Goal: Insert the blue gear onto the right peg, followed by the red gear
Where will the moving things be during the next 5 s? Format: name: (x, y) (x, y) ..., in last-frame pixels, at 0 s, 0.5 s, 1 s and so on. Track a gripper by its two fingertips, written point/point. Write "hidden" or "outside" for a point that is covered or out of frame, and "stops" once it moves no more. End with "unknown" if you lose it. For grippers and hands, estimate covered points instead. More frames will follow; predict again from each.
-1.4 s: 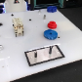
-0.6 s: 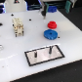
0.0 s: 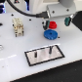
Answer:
blue gear: (51, 34) (51, 34) (51, 34) (51, 35) (53, 34) (55, 32) (58, 32) (60, 35) (59, 39) (55, 44) (53, 45)
gripper: (37, 33)/(59, 28) (37, 42)/(58, 37) (36, 44)/(56, 39) (34, 42)/(54, 37) (38, 41)/(51, 38) (40, 39)/(53, 35) (42, 37)/(58, 33) (43, 41)/(60, 37) (39, 49)/(57, 44) (34, 55)/(53, 50) (33, 57)/(51, 52)

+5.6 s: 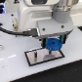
blue gear: (54, 44) (53, 45) (54, 44) (54, 45) (53, 45) (53, 45) (53, 45) (53, 46) (52, 45) (53, 45) (53, 45)
gripper: (33, 55)/(52, 51) (33, 56)/(51, 52) (33, 55)/(52, 51) (33, 56)/(51, 51) (33, 56)/(51, 52) (33, 55)/(52, 50) (33, 56)/(51, 51) (32, 57)/(51, 52) (32, 57)/(50, 52) (32, 57)/(50, 52) (32, 56)/(51, 51)

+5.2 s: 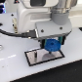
blue gear: (53, 45) (52, 46) (52, 45) (53, 44) (52, 45) (52, 46) (53, 46) (53, 46) (53, 45) (53, 45) (52, 47)
gripper: (32, 56)/(51, 52) (32, 57)/(50, 53) (32, 57)/(50, 52) (32, 55)/(51, 50) (31, 57)/(50, 52) (32, 57)/(50, 52) (32, 57)/(51, 53) (32, 58)/(51, 53) (32, 54)/(51, 50) (31, 56)/(50, 52) (31, 58)/(50, 54)

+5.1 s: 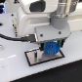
blue gear: (52, 48) (51, 49) (51, 50) (51, 50) (51, 51) (50, 52) stops
gripper: (32, 59)/(50, 55) (32, 61)/(50, 56) (32, 61)/(50, 56) (32, 61)/(49, 56) (29, 64)/(51, 58) (30, 56)/(56, 49) (34, 42)/(59, 36) (34, 31)/(56, 26) (36, 26)/(55, 22) (38, 29)/(56, 25) (37, 32)/(55, 28)

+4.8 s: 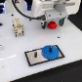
red gear: (52, 25) (54, 24) (55, 23) (56, 21) (58, 16) (60, 17) (63, 20) (65, 24) (64, 33) (59, 40) (57, 43)
gripper: (37, 32)/(55, 28) (37, 32)/(55, 28) (41, 31)/(52, 28) (45, 26)/(53, 24) (45, 20)/(55, 17) (43, 19)/(54, 17) (44, 22)/(57, 19) (47, 30)/(61, 27) (45, 42)/(60, 38) (41, 52)/(55, 48) (37, 57)/(50, 53)

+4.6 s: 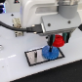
red gear: (59, 41) (56, 43) (54, 45) (53, 46) (52, 46) (52, 47) (51, 50) stops
gripper: (40, 53)/(54, 50) (36, 57)/(49, 54) (35, 59)/(48, 56) (35, 59)/(48, 56) (35, 56)/(49, 52) (34, 59)/(47, 56) (35, 62)/(47, 59) stops

